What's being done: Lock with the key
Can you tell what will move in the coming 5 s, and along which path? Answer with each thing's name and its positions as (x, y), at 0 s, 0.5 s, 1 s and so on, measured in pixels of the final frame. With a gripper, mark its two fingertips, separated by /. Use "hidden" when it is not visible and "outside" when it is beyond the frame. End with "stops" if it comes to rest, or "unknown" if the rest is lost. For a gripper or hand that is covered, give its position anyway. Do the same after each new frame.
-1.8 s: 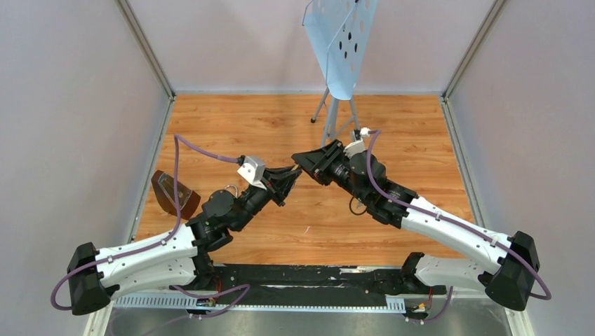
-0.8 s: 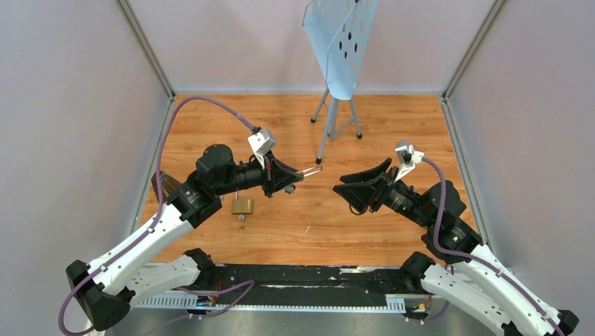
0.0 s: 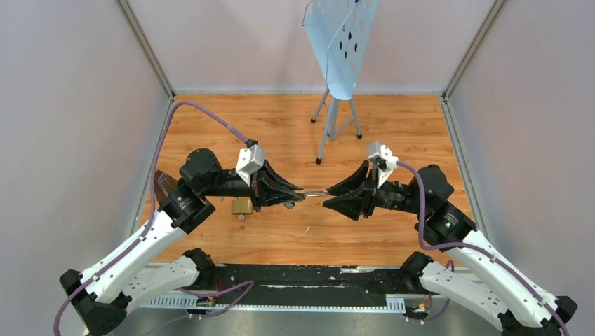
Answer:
small brass padlock: (311, 193) (310, 196) (310, 198) (309, 199) (307, 195) (307, 186) (305, 173) (302, 164) (303, 165) (305, 165) (302, 170)
key with black and grey fob: (289, 203) (289, 205) (288, 206) (288, 207) (288, 206) (292, 202) (288, 194) (288, 188) (289, 190) (295, 189) (294, 192)
robot's left gripper: (302, 194)/(302, 194) (302, 197)/(302, 197) (302, 198)/(302, 198) (302, 200)/(302, 200) (302, 197)/(302, 197) (304, 190)/(304, 190) (301, 178)/(301, 178) (299, 170)/(299, 170) (301, 172)/(301, 172) (297, 175)/(301, 187) (299, 179)/(302, 186)
robot's right gripper: (323, 202)/(324, 192) (322, 206)/(323, 192) (320, 200)/(320, 199) (317, 201)/(317, 200) (311, 199)/(311, 198) (306, 185)/(307, 183) (316, 193)/(324, 172) (301, 167)/(307, 161) (299, 160)/(300, 159) (303, 155)/(303, 154) (297, 163)/(298, 163)

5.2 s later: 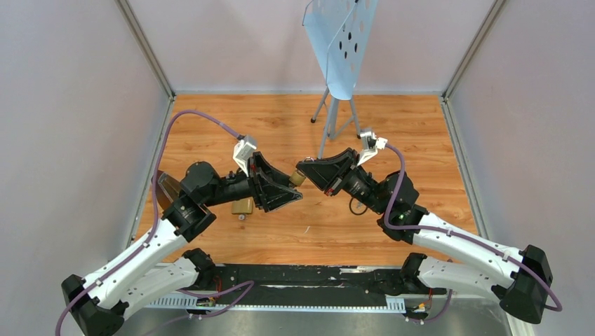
small brass padlock: (301, 173) (305, 171) (320, 162) (327, 185) (328, 198) stops
key with black and grey fob: (294, 194) (293, 200) (290, 207) (307, 197) (317, 193) (315, 194) (315, 194) (315, 194) (315, 194) (315, 194) hidden
large brass padlock: (241, 202) (241, 202) (241, 202) (241, 202) (241, 202) (241, 202) (241, 202) (242, 202) (248, 202) (257, 202) hidden
small silver keys: (242, 217) (242, 217) (242, 217) (242, 217) (242, 217) (242, 217) (242, 217) (243, 217) (248, 215) (256, 216) (267, 224)
robot's left gripper: (299, 182)/(302, 193) (301, 190)/(301, 190) (297, 201)/(297, 201) (309, 186)/(309, 186) (325, 185)/(325, 185) (303, 181)/(316, 178) (243, 186)/(268, 182) (228, 208)/(252, 202) (239, 204)/(259, 201) (248, 205)/(265, 207) (264, 211)/(281, 216)
robot's right gripper: (297, 163)/(298, 163) (297, 165)/(298, 164) (320, 151)/(320, 150) (325, 175)/(326, 175) (325, 197)/(326, 198) (318, 190)/(329, 193) (317, 179)/(334, 183) (311, 180)/(331, 183) (312, 180)/(331, 184) (309, 183)/(328, 187) (297, 197)/(312, 200)

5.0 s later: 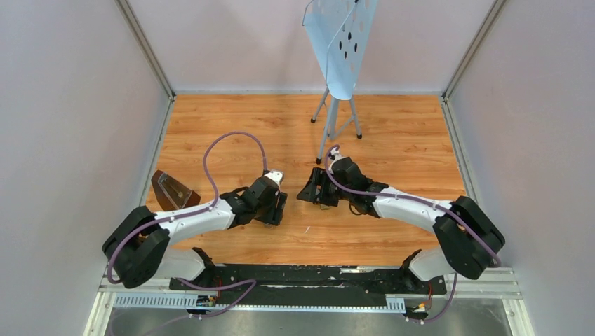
large brass padlock: hidden hidden hidden (280, 194) (293, 179) (302, 172) (305, 167) (307, 167) (308, 167) (310, 169) (309, 173)
small silver keys: (267, 225) hidden hidden hidden (284, 199) (290, 190) (291, 184) hidden hidden hidden hidden
robot's left gripper: (264, 211)/(281, 216) (270, 210)/(285, 217) (269, 211)/(283, 219) (268, 204)/(286, 215) (270, 181)/(287, 197) (295, 165)/(308, 188) (301, 168)/(308, 183) (308, 172)/(312, 180) (311, 171)/(314, 180) (314, 174)/(315, 178) (307, 177)/(309, 180)
robot's right gripper: (297, 197)/(312, 200) (278, 195)/(290, 198) (272, 196)/(278, 198) (276, 189)/(277, 189) (295, 167)/(296, 167) (306, 160)/(307, 160) (313, 154)/(313, 155) (316, 154)/(316, 154) (316, 156)/(316, 157) (317, 158)/(317, 158) (329, 171)/(338, 176)

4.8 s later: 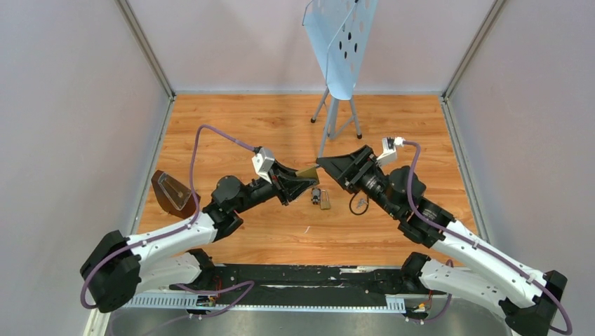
large brass padlock: (311, 172) (306, 175) (302, 178) (301, 181) (300, 180) (298, 178) (298, 173) (304, 171) (308, 177) (305, 184) (300, 177)
robot's left gripper: (313, 174)/(315, 178) (305, 179)/(307, 183) (303, 180)/(304, 183) (303, 182)/(303, 185) (302, 182)/(302, 185) (301, 183)/(301, 186) (301, 176)/(301, 179) (313, 172)/(314, 175) (315, 180)/(316, 182) (307, 184)/(309, 186) (300, 175)/(301, 175)
robot's right gripper: (318, 160)/(327, 169) (337, 179)/(349, 174) (317, 187)/(330, 172) (318, 183)/(319, 181) (315, 185)/(316, 183) (308, 185)/(309, 184) (306, 178)/(307, 177) (313, 169)/(315, 168) (318, 175)/(321, 174) (326, 174)/(339, 166) (310, 170)/(321, 171)

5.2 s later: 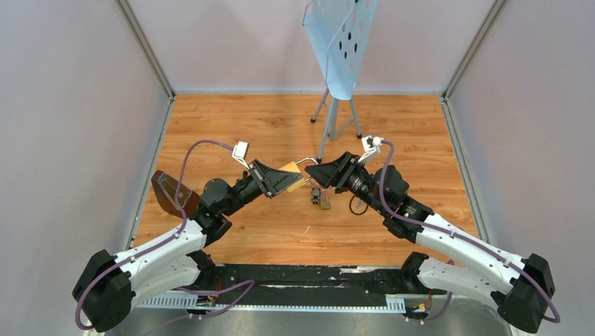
large brass padlock: (297, 174) (297, 173) (297, 179) (299, 184) (299, 188) (300, 191) (300, 191) (301, 188) (303, 186) (300, 195) (280, 217)
small silver keys: hidden hidden (283, 196) (285, 200) (287, 203) (289, 206) (289, 207) (289, 208) (280, 207) (265, 202) hidden
robot's left gripper: (301, 174)/(301, 174) (300, 171)/(300, 171) (290, 180)/(289, 187) (295, 194)/(297, 205) (297, 202)/(298, 213) (298, 202)/(299, 209) (296, 205)/(296, 209) (293, 205)/(293, 209) (286, 206)/(288, 209) (258, 193)/(262, 192) (248, 188)/(252, 187)
robot's right gripper: (306, 168)/(314, 169) (305, 161)/(306, 161) (305, 165)/(306, 165) (306, 172)/(307, 171) (306, 175)/(306, 174) (305, 179)/(306, 178) (305, 179)/(306, 178) (306, 176)/(306, 175) (316, 165)/(317, 163) (301, 185)/(302, 185) (275, 204)/(276, 204)

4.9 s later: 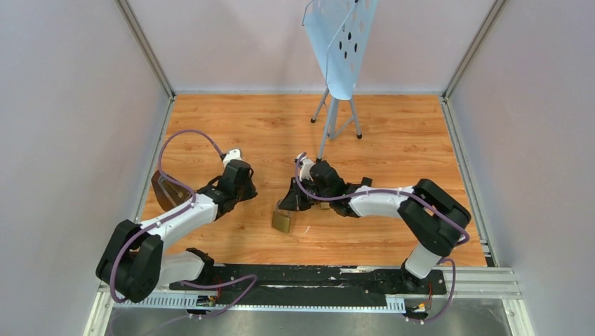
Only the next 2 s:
large brass padlock: (282, 218) (268, 210) stops
robot's left gripper: (249, 189)/(253, 188) (240, 189)/(258, 184) (223, 187)/(247, 178) (209, 193)/(235, 184) (192, 198)/(218, 196)
robot's right gripper: (279, 206)/(280, 205) (268, 197)/(269, 197) (262, 190)/(274, 189) (292, 173)/(316, 171) (382, 162)/(405, 166)

